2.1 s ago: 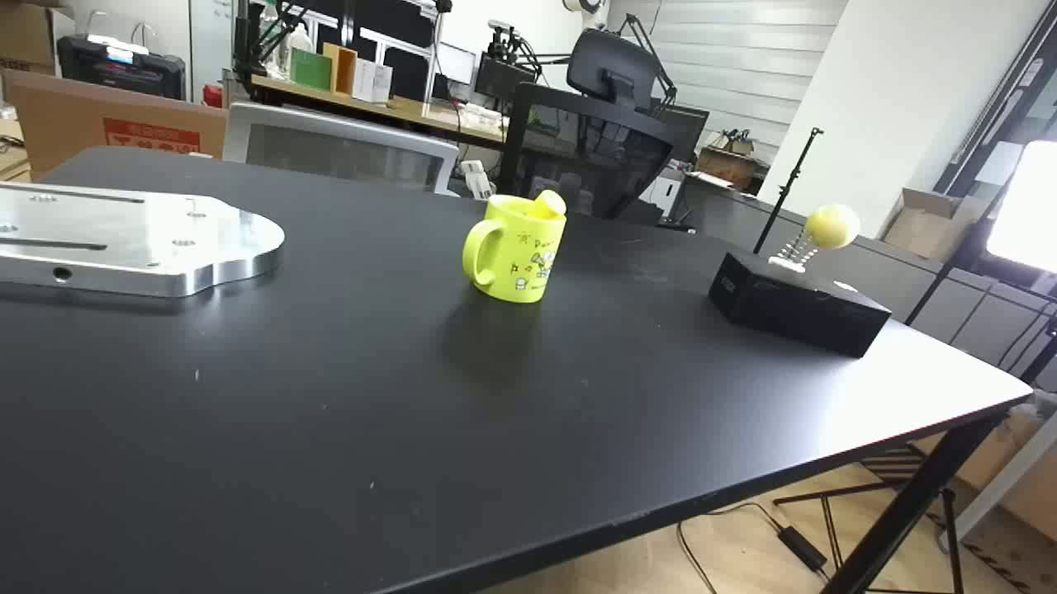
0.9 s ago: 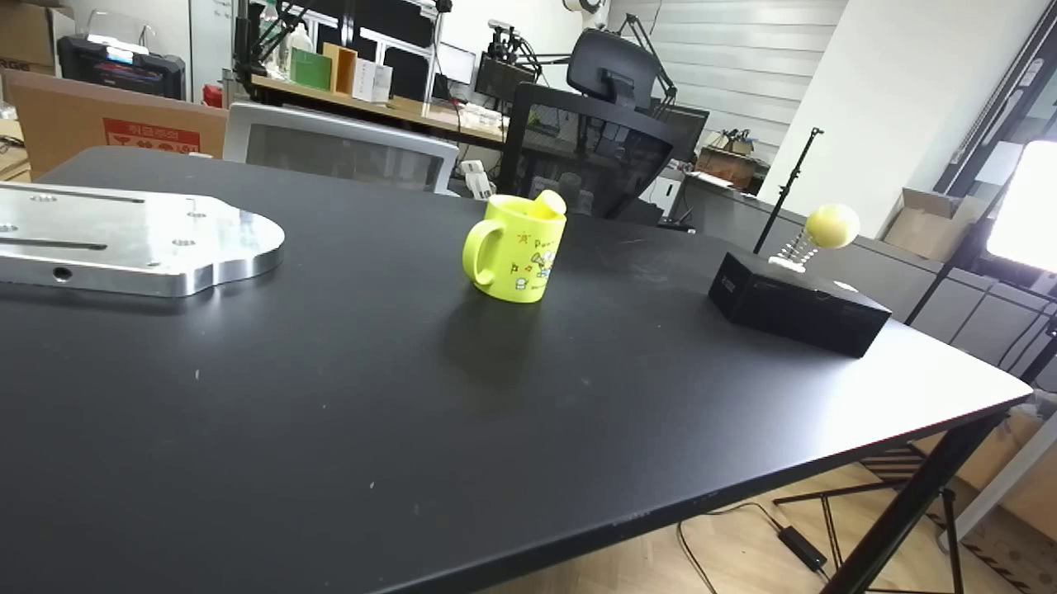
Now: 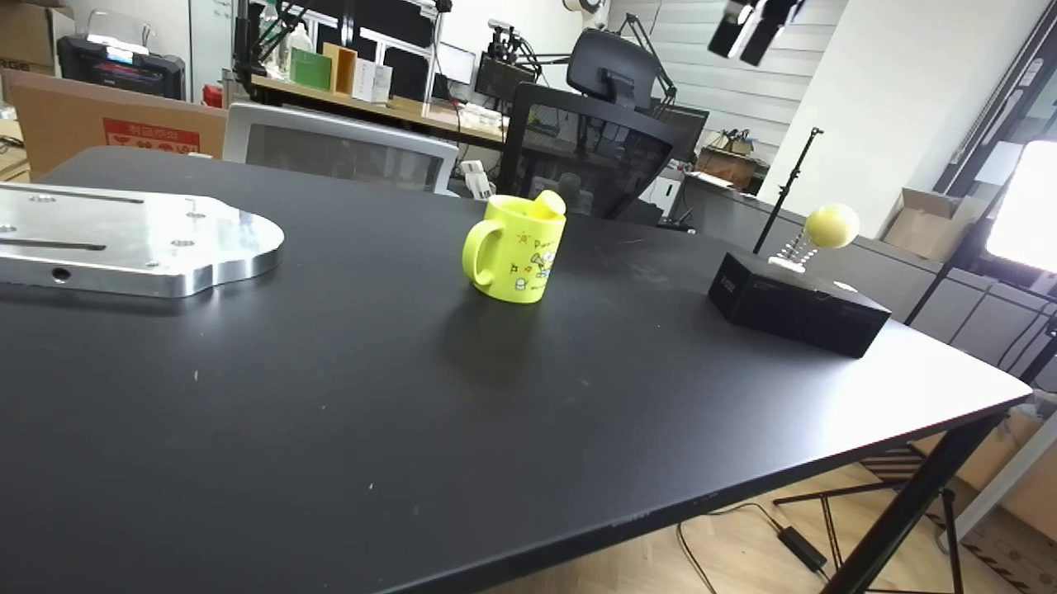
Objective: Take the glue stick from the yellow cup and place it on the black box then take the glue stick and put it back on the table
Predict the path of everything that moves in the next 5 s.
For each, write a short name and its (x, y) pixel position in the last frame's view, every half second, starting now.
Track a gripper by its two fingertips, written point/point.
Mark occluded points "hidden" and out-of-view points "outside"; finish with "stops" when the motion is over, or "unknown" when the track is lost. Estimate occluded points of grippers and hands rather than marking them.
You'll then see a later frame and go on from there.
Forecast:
green and yellow glue stick: (525, 241) (525, 241) (525, 241) (525, 241) (525, 241) (530, 241) (603, 179) (723, 119) (817, 134) (856, 195) (842, 227)
yellow cup: (515, 249) (515, 249) (515, 249) (515, 249) (515, 249) (515, 248) (533, 248) (547, 248) stops
gripper: (745, 61)/(717, 53) (620, 98)/(582, 83) (582, 148)/(541, 142) (576, 180)/(538, 186) (558, 205)/(534, 214) (555, 206)/(542, 210) (628, 148)/(616, 149) (749, 71)/(738, 69) (846, 104)/(834, 104) (884, 172)/(869, 172) (852, 205)/(837, 203)

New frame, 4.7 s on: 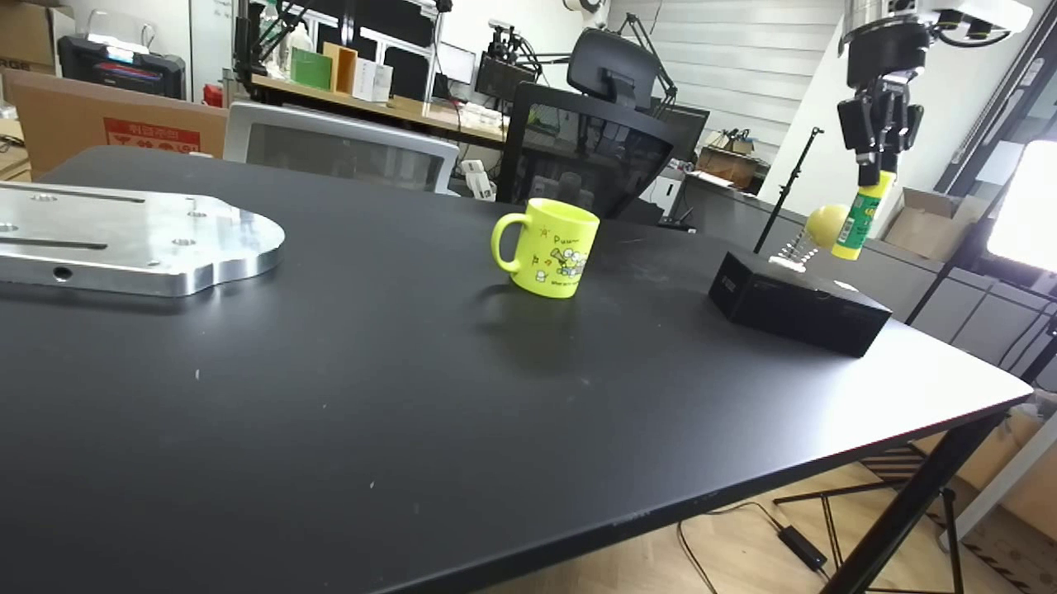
green and yellow glue stick: (862, 214) (832, 232) (817, 241) stops
gripper: (880, 187)/(866, 187) (845, 212)/(830, 209) (844, 204)/(812, 197) (858, 163)/(817, 156) (865, 136)/(818, 128) (858, 145)/(811, 137) (852, 154)/(801, 145) (894, 180)/(840, 171) (874, 180)/(823, 166) (865, 196)/(815, 185) (857, 217)/(807, 208)

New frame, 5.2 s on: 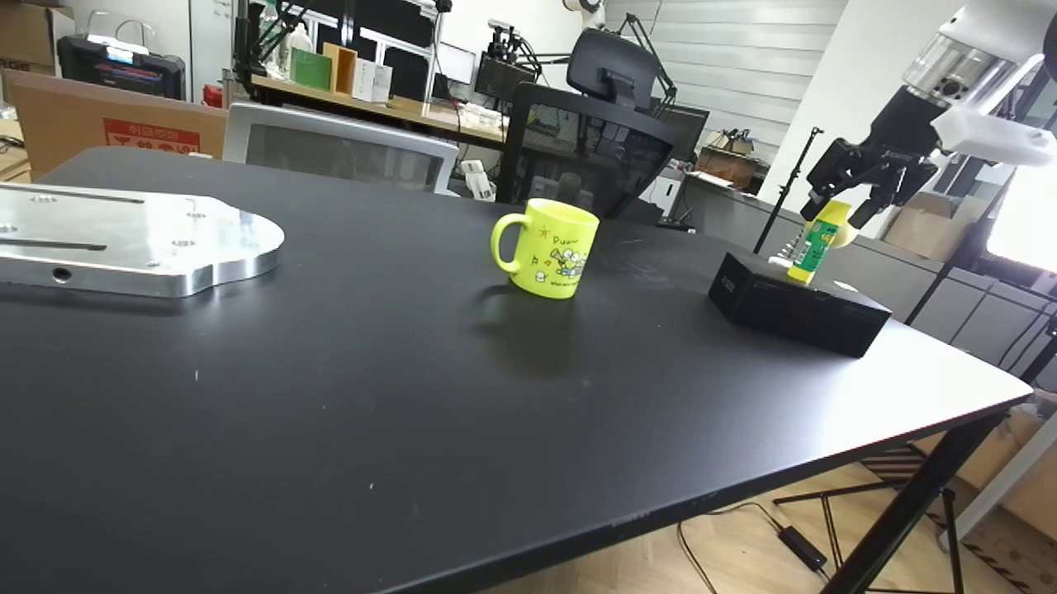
green and yellow glue stick: (817, 241) (818, 239) (795, 207) (748, 153) (706, 129) (665, 104) (611, 95) (576, 112) (593, 148) (590, 175) (577, 200)
gripper: (850, 223)/(805, 216) (831, 227)/(812, 224) (812, 199)/(793, 195) (749, 125)/(730, 119) (674, 86)/(653, 80) (673, 87)/(652, 81) (630, 75)/(612, 69) (579, 92)/(566, 88) (595, 130)/(585, 129) (591, 159)/(581, 158) (584, 177)/(574, 177)

